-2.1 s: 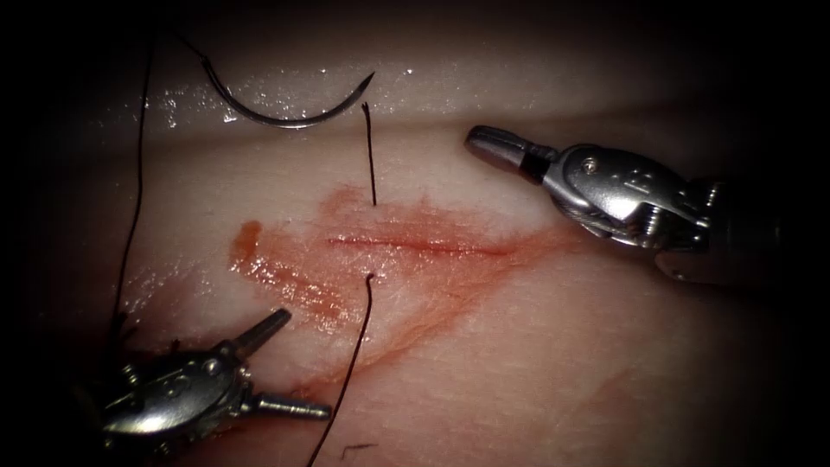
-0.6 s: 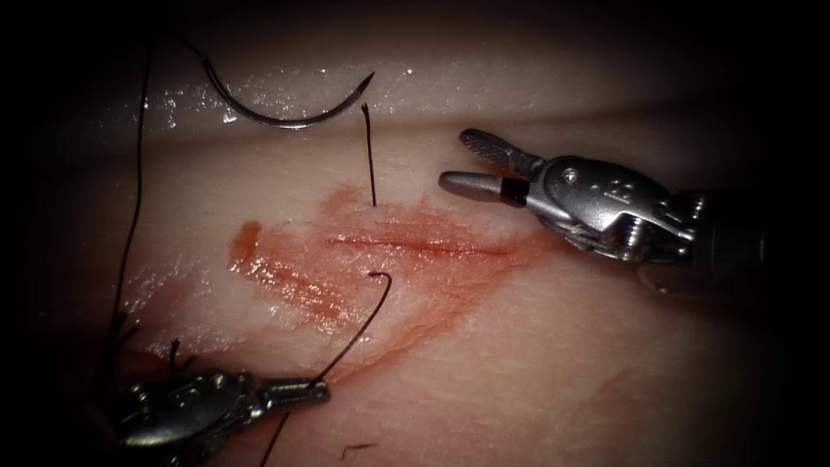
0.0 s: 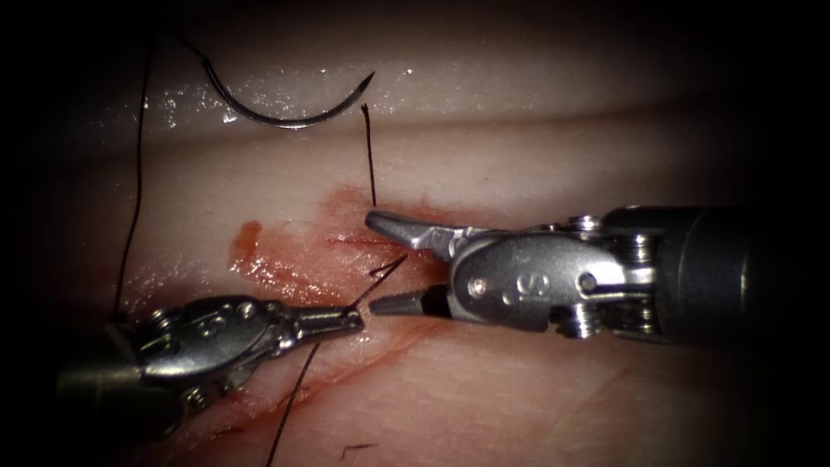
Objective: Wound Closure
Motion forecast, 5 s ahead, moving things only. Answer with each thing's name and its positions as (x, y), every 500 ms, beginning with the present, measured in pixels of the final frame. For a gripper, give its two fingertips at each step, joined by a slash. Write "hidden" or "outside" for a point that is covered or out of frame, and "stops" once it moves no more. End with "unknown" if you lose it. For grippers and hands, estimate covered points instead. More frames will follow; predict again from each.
black suture thread: (233, 236) (233, 236) (232, 236) (232, 236) (239, 237) (258, 238) (272, 239) (272, 239) (249, 232) (235, 230) (231, 230)
left gripper: (359, 314)/(362, 323) (355, 314)/(357, 324) (351, 314)/(354, 325) (350, 311)/(353, 321) (343, 322)/(347, 343) (327, 365)/(336, 412) (318, 407)/(328, 465) (332, 443)/(335, 461) (271, 360)/(273, 372) (206, 295)/(211, 307) (179, 259)/(185, 272)
right gripper: (368, 219)/(371, 306) (338, 233)/(350, 316) (343, 238)/(361, 314) (348, 256)/(360, 300) (363, 254)/(366, 265) (393, 209)/(394, 221) (417, 172)/(418, 185) (420, 168)/(421, 180) (418, 184)/(420, 196) (415, 191)/(403, 255) (434, 167)/(423, 219)

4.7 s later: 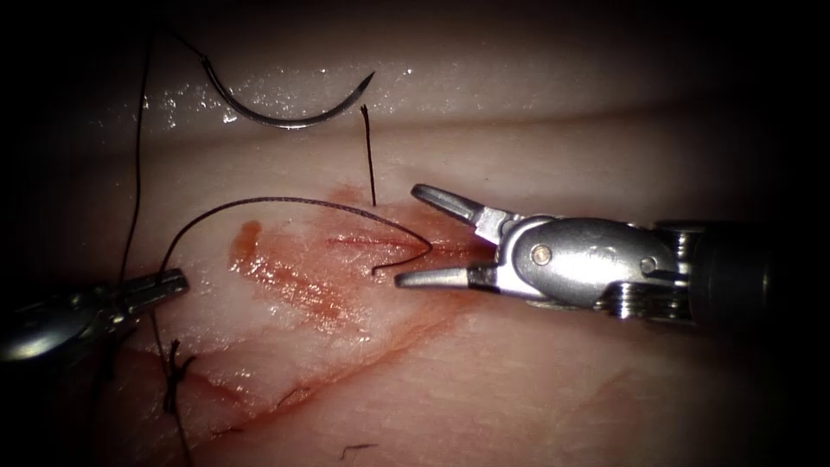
black suture thread: (231, 230) (231, 230) (253, 221) (256, 223) (259, 225) (261, 228) (260, 231) (260, 235) stops
left gripper: (182, 275)/(187, 287) (178, 248)/(184, 262) (224, 215)/(231, 230) (242, 197)/(249, 211) (260, 180)/(268, 192) (277, 187)/(285, 197) (294, 216)/(303, 226) (311, 219)/(319, 230) (328, 202)/(334, 214) (345, 184)/(349, 198) (337, 202)/(341, 215)
right gripper: (414, 191)/(396, 280) (447, 150)/(441, 178) (372, 139)/(370, 149) (339, 157)/(337, 168) (305, 174)/(304, 186) (269, 174)/(267, 186) (279, 149)/(265, 199) (294, 168)/(279, 231) (292, 220)/(287, 264) (289, 272)/(296, 297) (304, 226)/(303, 270)

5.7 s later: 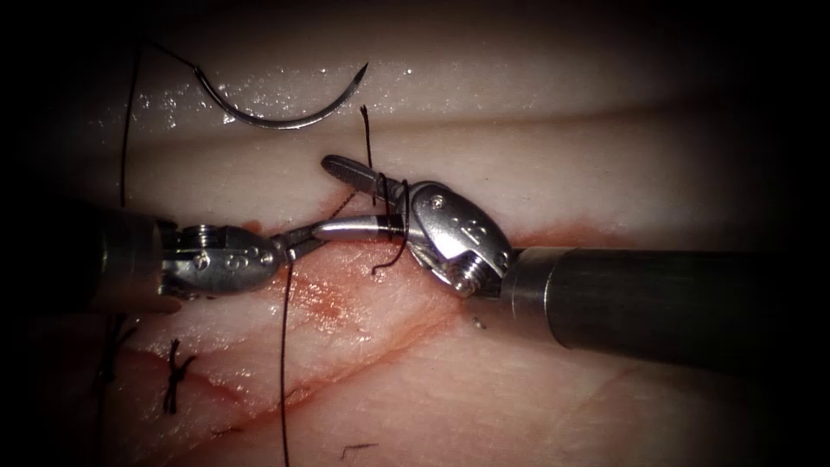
curved suture needle: (281, 115) (281, 115) (280, 115) (279, 115) (279, 115) (280, 114) (287, 116) (297, 119) (300, 125) (298, 133) (292, 141)
black suture thread: (259, 235) (272, 231) (273, 227) (270, 229) (254, 248) (241, 237) (241, 229) (255, 233) (268, 240) (282, 244) (297, 246)
left gripper: (326, 227)/(329, 237) (349, 210)/(353, 219) (356, 199)/(361, 209) (353, 195)/(359, 207) (309, 189)/(314, 202) (259, 57)/(263, 70) (232, 16)/(236, 29) outside outside outside outside
right gripper: (324, 161)/(314, 232) (359, 136)/(333, 196) (351, 131)/(336, 163) (347, 138)/(342, 148) (357, 188)/(350, 195) (339, 218)/(332, 224) (353, 242)/(348, 249) (363, 276)/(358, 285) (354, 281)/(348, 291) (348, 284)/(342, 294) (344, 294)/(339, 303)

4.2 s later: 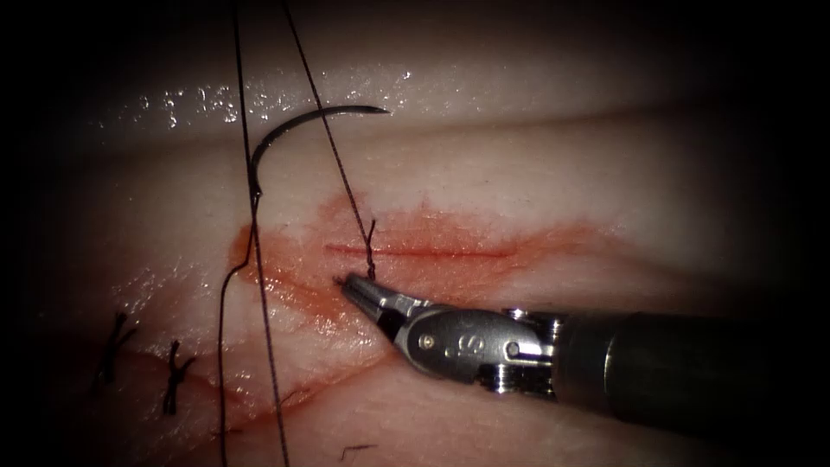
curved suture needle: (302, 128) (296, 136) (286, 152) (266, 188) stops
black suture thread: (274, 243) (288, 245) (301, 246) (309, 248) (319, 253) (329, 258) (333, 258) (330, 262) (327, 274) (324, 286) (324, 293)
left gripper: outside outside outside outside outside (290, 153)/(295, 168) (332, 158)/(335, 170) (341, 146)/(344, 158) (332, 150)/(335, 162) (323, 154)/(327, 167) (318, 160)/(322, 173)
right gripper: (350, 278)/(344, 288) (347, 288)/(341, 297) (348, 296)/(335, 316) (367, 285)/(325, 340) (364, 218)/(346, 245) (353, 157)/(350, 168) (342, 139)/(340, 150) (349, 175)/(354, 191) (357, 223)/(372, 246) (365, 271)/(391, 301) (371, 297)/(404, 332)

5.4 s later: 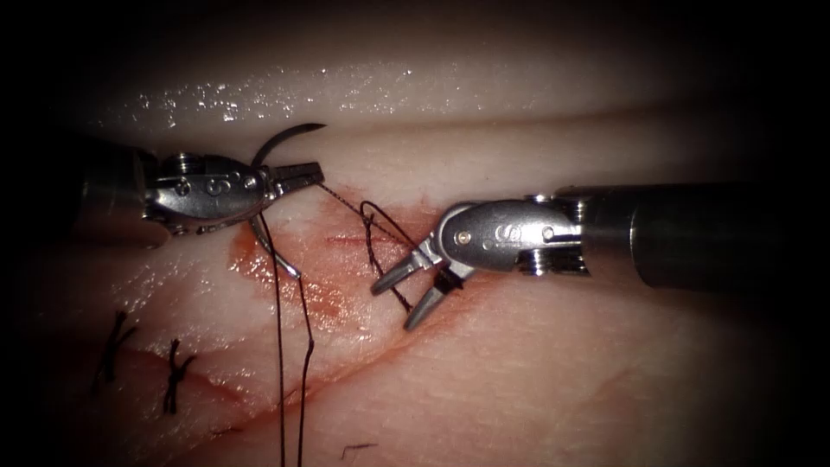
black suture thread: (326, 293) (326, 293) (306, 285) (291, 308) (279, 346) (276, 361) (285, 365) (287, 361) (286, 353) (283, 337) (275, 322)
left gripper: (318, 166)/(322, 179) (319, 171)/(323, 184) (314, 246)/(318, 259) (308, 370)/(313, 383) outside outside outside outside outside (270, 383)/(273, 403) (225, 290)/(227, 311)
right gripper: (373, 291)/(409, 327) (381, 306)/(389, 315) (373, 272)/(381, 281) (360, 244)/(366, 254) (361, 217)/(367, 227) (358, 213)/(365, 224) (354, 217)/(360, 228) (343, 193)/(350, 204) (332, 157)/(343, 188) (338, 143)/(345, 184) (306, 160)/(303, 172)

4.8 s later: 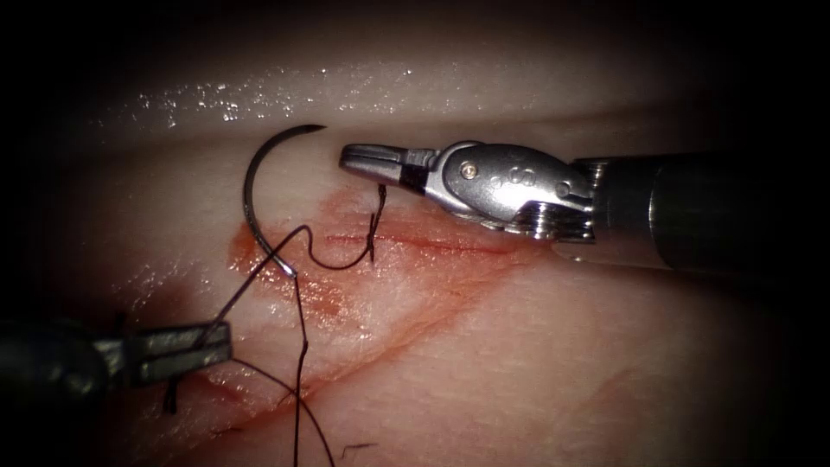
black suture thread: (283, 327) (263, 314) (271, 288) (286, 299) (303, 307) (313, 304) (315, 301) (318, 301) (317, 301) (316, 301) (310, 307)
left gripper: (228, 331)/(231, 352) (219, 230)/(220, 250) (261, 137)/(262, 156) (316, 168)/(318, 181) (343, 219)/(345, 232) (353, 275)/(355, 288) (364, 284)/(367, 298) (366, 279)/(368, 293) (364, 280)/(367, 294) (363, 282)/(366, 294) (338, 244)/(340, 257)
right gripper: (345, 152)/(341, 163) (248, 173)/(245, 184) (268, 248)/(267, 261) (304, 265)/(303, 278) (331, 247)/(329, 259) (348, 191)/(342, 201) (363, 179)/(331, 215) (396, 169)/(344, 208) (380, 176)/(350, 200) (364, 184)/(357, 192) (368, 187)/(362, 195)

